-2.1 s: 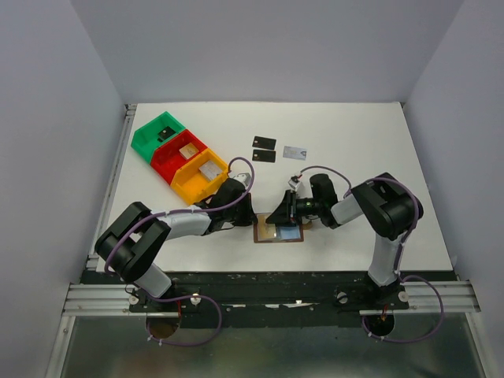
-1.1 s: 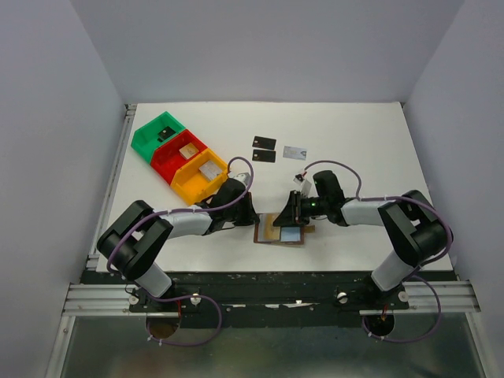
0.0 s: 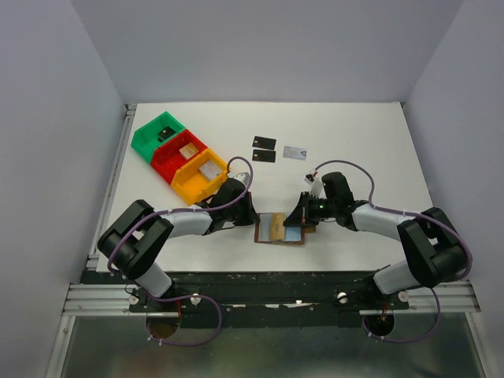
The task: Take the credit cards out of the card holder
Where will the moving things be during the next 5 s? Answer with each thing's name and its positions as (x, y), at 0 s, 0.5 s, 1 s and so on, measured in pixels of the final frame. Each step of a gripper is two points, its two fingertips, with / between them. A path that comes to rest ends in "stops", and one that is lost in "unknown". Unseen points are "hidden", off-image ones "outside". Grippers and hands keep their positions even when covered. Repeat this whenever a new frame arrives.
gold credit card: (277, 226) (287, 224) (295, 220) (295, 223) (293, 238) (292, 239) (289, 230) (280, 205) (276, 195) (279, 193) (295, 180)
robot's left gripper: (260, 220)/(260, 220) (257, 221)/(257, 221) (254, 205)/(273, 204) (258, 185)/(267, 193) (283, 210)/(279, 221) (288, 225)/(287, 230) (289, 228)/(289, 228) (268, 190)/(268, 190) (267, 187)/(267, 187) (267, 187)/(267, 187) (249, 176)/(249, 179)
robot's right gripper: (284, 223)/(284, 223) (293, 221)/(293, 221) (304, 216)/(304, 216) (301, 219)/(301, 219) (299, 232)/(299, 232) (298, 234)/(298, 234) (297, 230)/(301, 223) (293, 211)/(300, 206) (286, 200)/(292, 197) (286, 197)/(286, 197) (308, 178)/(308, 178)

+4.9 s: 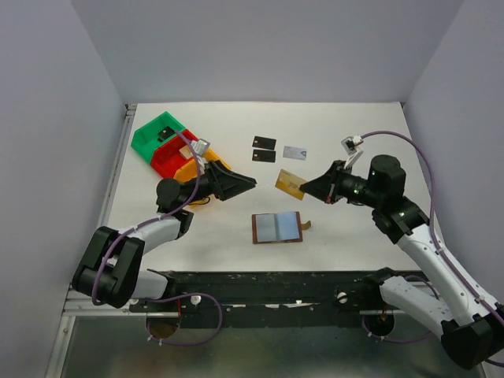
gold credit card: (291, 184) (312, 161) (322, 158) (320, 161) (318, 163) stops
robot's left gripper: (256, 180)/(255, 183) (236, 172)/(244, 177) (236, 178)/(245, 182) (238, 180)/(246, 183) (238, 181)/(247, 183) (237, 185)/(248, 185) (229, 196)/(248, 193) (238, 207)/(254, 207) (245, 215)/(261, 216) (256, 222)/(271, 225) (254, 226)/(270, 229)
robot's right gripper: (302, 186)/(302, 186) (327, 160)/(327, 160) (328, 160)/(328, 160) (326, 159)/(326, 159) (328, 159)/(330, 160) (335, 159)/(340, 162) (303, 192)/(319, 192) (302, 223)/(318, 223) (306, 225)/(308, 224) (306, 228)/(306, 228) (305, 229)/(305, 229)

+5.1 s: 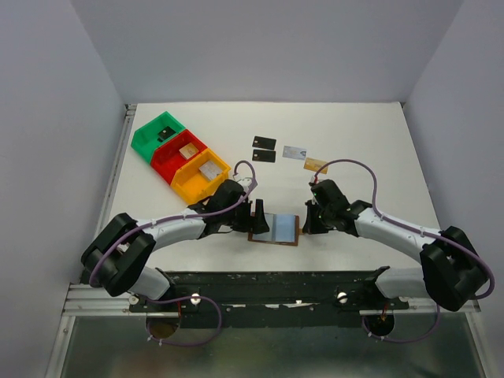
robot's left gripper: (253, 227)/(269, 229) (255, 228)/(271, 230) (264, 227)/(278, 232) (273, 222)/(287, 229) (259, 221)/(275, 226) (255, 208)/(267, 211) (258, 207)/(258, 207) (259, 213)/(259, 213) (260, 217)/(260, 217) stops
robot's right gripper: (305, 230)/(305, 230) (305, 230)/(305, 230) (305, 230)/(305, 230) (305, 230)/(305, 230) (305, 232)/(313, 232) (296, 204)/(305, 203) (271, 219)/(276, 219) (271, 226)/(275, 227) (271, 227)/(276, 228) (272, 225)/(276, 226) (272, 221)/(276, 223)

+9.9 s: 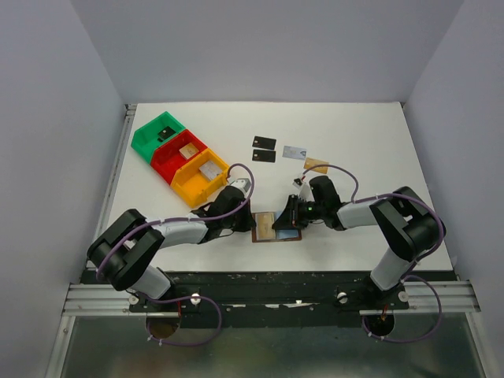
gold credit card: (265, 226) (266, 225) (266, 225) (266, 224) (269, 224) (272, 224) (274, 224) (276, 224) (282, 224) (290, 219) (295, 219)
robot's left gripper: (256, 224)/(256, 224) (257, 223)/(257, 223) (258, 222)/(258, 222) (259, 222)/(259, 222) (259, 221)/(259, 221) (259, 221)/(259, 221) (259, 220)/(259, 220) (259, 220)/(259, 220) (259, 220)/(259, 220) (254, 221)/(259, 221) (254, 194)/(274, 197)
robot's right gripper: (273, 226)/(275, 227) (269, 226)/(272, 227) (267, 224)/(270, 227) (266, 224)/(269, 226) (269, 224)/(271, 225) (273, 224)/(275, 225) (276, 225)/(278, 226) (279, 225)/(279, 225) (285, 224)/(285, 224) (293, 221)/(293, 221) (304, 210)/(304, 210)

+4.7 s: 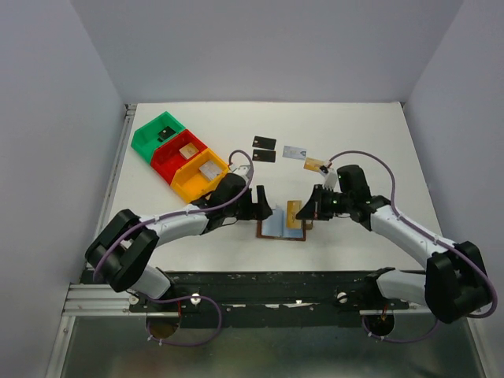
gold credit card: (294, 214) (295, 223) (296, 231) (292, 240) (293, 238) (279, 208) (270, 189) (270, 189) (269, 189) (280, 185) (302, 176)
robot's left gripper: (253, 212)/(272, 212) (253, 185)/(271, 191) (271, 200)/(272, 215) (287, 226)/(285, 233) (287, 233)/(287, 233) (265, 192)/(265, 192) (262, 186)/(262, 186) (261, 186)/(261, 186) (260, 186)/(260, 186) (256, 180)/(256, 187) (237, 175)/(243, 179)
robot's right gripper: (297, 216)/(297, 216) (303, 214)/(303, 214) (299, 236)/(299, 236) (296, 241)/(296, 241) (295, 237)/(298, 229) (293, 204)/(303, 196) (286, 195)/(290, 190) (283, 194)/(287, 190) (281, 194)/(283, 192) (292, 186)/(292, 186) (315, 185)/(315, 185)

